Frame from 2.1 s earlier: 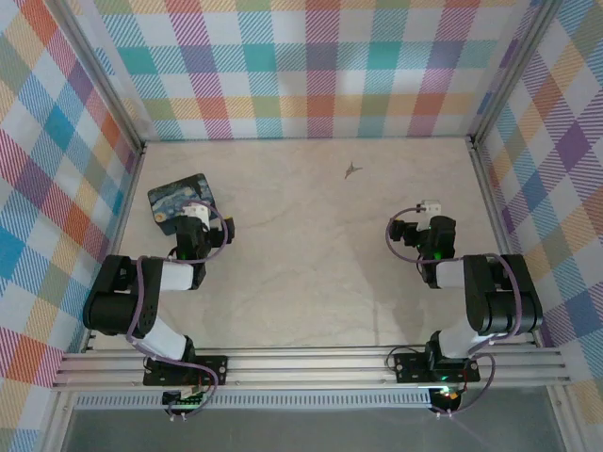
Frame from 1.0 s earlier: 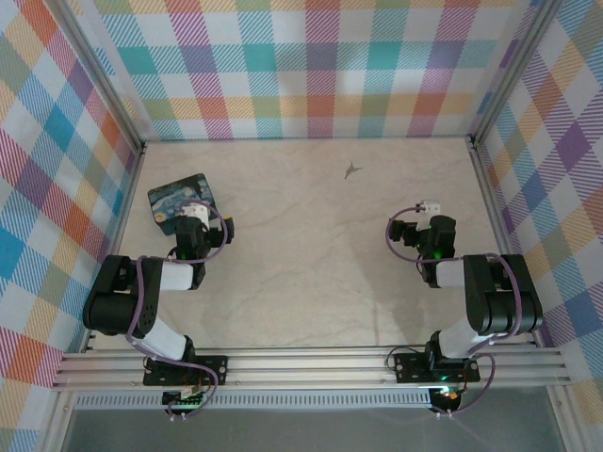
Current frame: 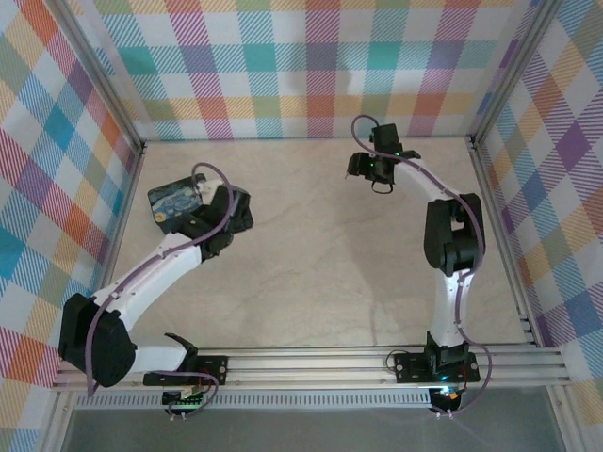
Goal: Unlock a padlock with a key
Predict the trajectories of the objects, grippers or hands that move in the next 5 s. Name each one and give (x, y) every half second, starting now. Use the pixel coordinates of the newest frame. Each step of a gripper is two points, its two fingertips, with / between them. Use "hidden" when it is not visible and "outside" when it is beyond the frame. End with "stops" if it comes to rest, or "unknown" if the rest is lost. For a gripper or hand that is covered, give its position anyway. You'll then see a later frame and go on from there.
blue Starry Night tin box: (182, 203) (182, 203) (182, 203) (182, 203) (182, 203) (182, 203) (182, 203) (185, 204) (185, 204) (197, 201) (247, 202)
small silver keys on a ring: (352, 170) hidden hidden hidden hidden hidden hidden hidden hidden (351, 272) (351, 272)
robot's left gripper: (204, 215)/(237, 209) (216, 240)/(250, 237) (218, 240)/(252, 238) (215, 235)/(249, 232) (212, 227)/(247, 225) (210, 226)/(246, 224) (176, 215)/(206, 200) (159, 222)/(183, 203) (163, 218)/(184, 198) (169, 217)/(188, 197) (234, 211)/(257, 205)
robot's right gripper: (355, 163)/(373, 167) (345, 165)/(359, 167) (348, 161)/(357, 163) (348, 160)/(356, 162) (353, 163)/(357, 165) (355, 170)/(355, 170) (331, 234)/(331, 234) (350, 269)/(351, 269) (338, 261)/(361, 260) (331, 249)/(354, 249) (331, 249)/(355, 248)

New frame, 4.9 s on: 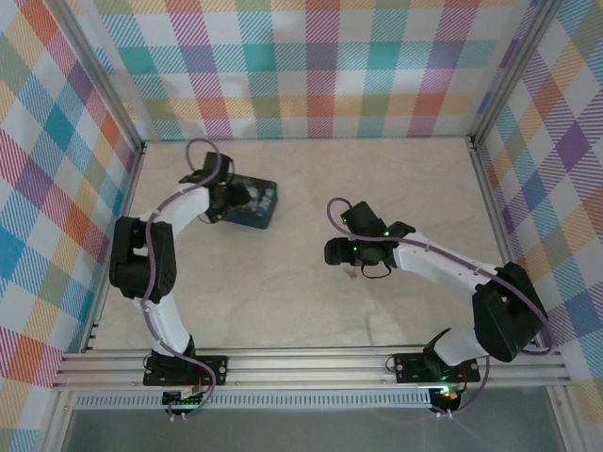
blue Starry Night tin box: (246, 201) (253, 210) (260, 219) (266, 227) stops
small silver keys on a ring: (351, 272) (351, 272) (351, 272) (351, 272) (351, 272) (351, 272) (351, 272) hidden (344, 276) (325, 269) (317, 265)
robot's left gripper: (221, 210)/(244, 200) (243, 217)/(266, 215) (253, 210)/(271, 209) (258, 197)/(276, 196) (229, 187)/(254, 184) (231, 263)/(257, 262) (232, 266)/(258, 264) (237, 263)/(262, 261) (260, 261)/(283, 259) (289, 252)/(306, 247) (304, 246)/(312, 242)
robot's right gripper: (331, 251)/(354, 250) (309, 224)/(332, 220) (284, 215)/(301, 211) (236, 258)/(253, 250) (304, 232)/(321, 230) (348, 265)/(361, 265) (350, 268)/(359, 268) (348, 268)/(352, 268) (344, 265)/(344, 265) (322, 261)/(322, 261) (314, 256)/(314, 256)

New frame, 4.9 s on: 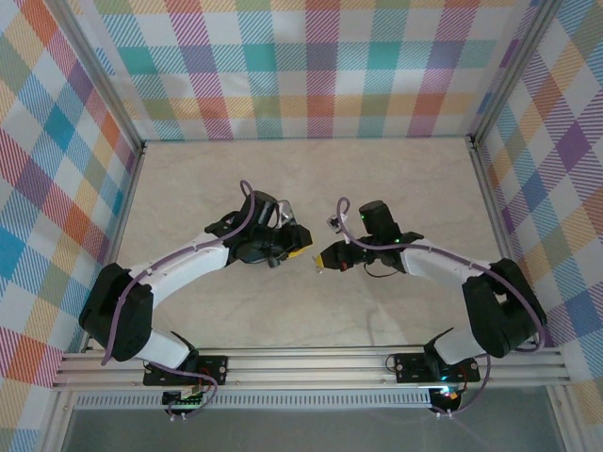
small silver keys on a ring: (318, 266) (313, 262) (309, 259) (306, 258) (300, 257) (296, 255) (294, 254) (292, 255) (290, 254) (287, 252) (280, 253)
robot's left gripper: (304, 245)/(313, 241) (307, 245)/(312, 242) (302, 243)/(306, 240) (294, 239)/(299, 235) (290, 239)/(295, 235) (291, 241)/(295, 238) (291, 239)/(291, 239) (285, 241)/(285, 241) stops
robot's right gripper: (316, 257)/(316, 257) (310, 253)/(311, 253) (308, 249)/(308, 249) (304, 247)/(304, 247) (298, 246)/(298, 246) (292, 244)/(292, 244) (292, 243)/(292, 243) (302, 246)/(307, 243) (292, 254)/(301, 243) (287, 255)/(296, 243) (281, 248)/(285, 242)

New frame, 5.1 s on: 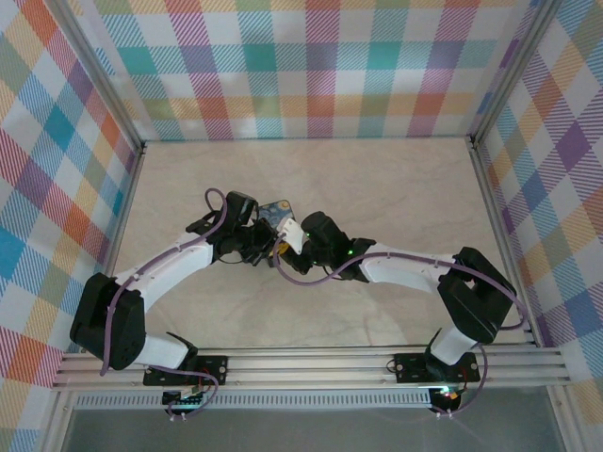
small silver keys on a ring: (278, 253) (281, 254) (303, 260) (304, 262) (307, 263) (309, 265) (306, 262) (303, 260) (302, 258) (302, 255) (301, 247)
robot's left gripper: (281, 243)/(281, 243) (270, 248)/(280, 240) (278, 238)/(288, 234) (287, 241)/(292, 239) (268, 241)/(278, 237) (274, 242)/(284, 239) (295, 240)/(300, 241) (298, 243)/(300, 244) (298, 243)/(299, 243) (298, 240)/(298, 240) (292, 229)/(292, 229)
robot's right gripper: (283, 246)/(284, 243) (288, 247)/(288, 247) (303, 252)/(303, 252) (298, 254)/(298, 254) (303, 254)/(303, 254) (306, 260)/(306, 260) (301, 257)/(301, 256) (299, 251)/(299, 251) (299, 249)/(299, 249) (298, 247)/(298, 246) (300, 241)/(305, 238)

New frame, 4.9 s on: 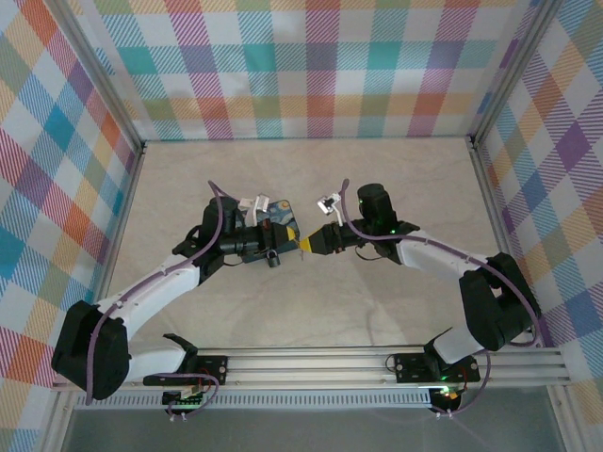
small silver keys on a ring: (301, 249) (301, 242) (302, 242) (300, 242) (297, 241) (305, 246) (316, 253) (323, 258) (326, 260) (313, 260) (296, 261)
robot's left gripper: (293, 231)/(293, 231) (293, 227)/(293, 227) (293, 226)/(293, 226) (292, 226)/(292, 226) (292, 225)/(292, 225) (282, 228)/(292, 223) (259, 260)/(281, 251) (257, 261)/(279, 255) (271, 252)/(284, 249) (275, 251)/(283, 249) (273, 244)/(279, 238)
robot's right gripper: (299, 241)/(303, 238) (302, 234)/(307, 235) (299, 231)/(303, 233) (296, 236)/(300, 237) (296, 237)/(298, 238) (300, 240)/(300, 240) (319, 241)/(319, 241) (328, 256)/(328, 256) (329, 255)/(329, 255) (324, 260)/(324, 260) (298, 261)/(298, 261)

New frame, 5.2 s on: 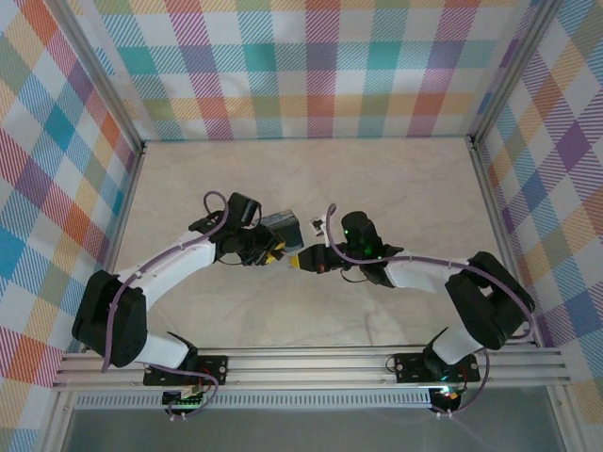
blue Starry Night tin box: (270, 235) (264, 238) (263, 238) (262, 238) (261, 236) (257, 232) (254, 227) (254, 218) (259, 215) (258, 223) (258, 225)
small metal padlock: (276, 253) (270, 252) (269, 253) (269, 253) (268, 251) (264, 249) (261, 247) (261, 241) (263, 241) (262, 246) (262, 246)
small silver keys on a ring: (289, 261) (286, 259) (285, 262) (285, 263) (282, 262) (279, 260) (275, 257) (271, 254) (272, 254) (273, 258) (276, 260)
robot's left gripper: (275, 249)/(281, 243) (270, 249)/(274, 242) (269, 250)/(273, 243) (268, 250)/(272, 243) (267, 248)/(271, 241) (264, 246)/(269, 239) (261, 242)/(266, 236) (261, 237)/(267, 232) (261, 235)/(267, 231) (259, 242)/(265, 237) (261, 243)/(267, 237)
robot's right gripper: (291, 257)/(291, 257) (289, 255)/(289, 255) (288, 258)/(288, 258) (286, 259)/(286, 259) (283, 258)/(283, 258) (280, 256)/(280, 256) (274, 253)/(274, 253) (272, 252)/(272, 252) (272, 251)/(272, 251) (277, 254)/(277, 254) (279, 257)/(279, 257)

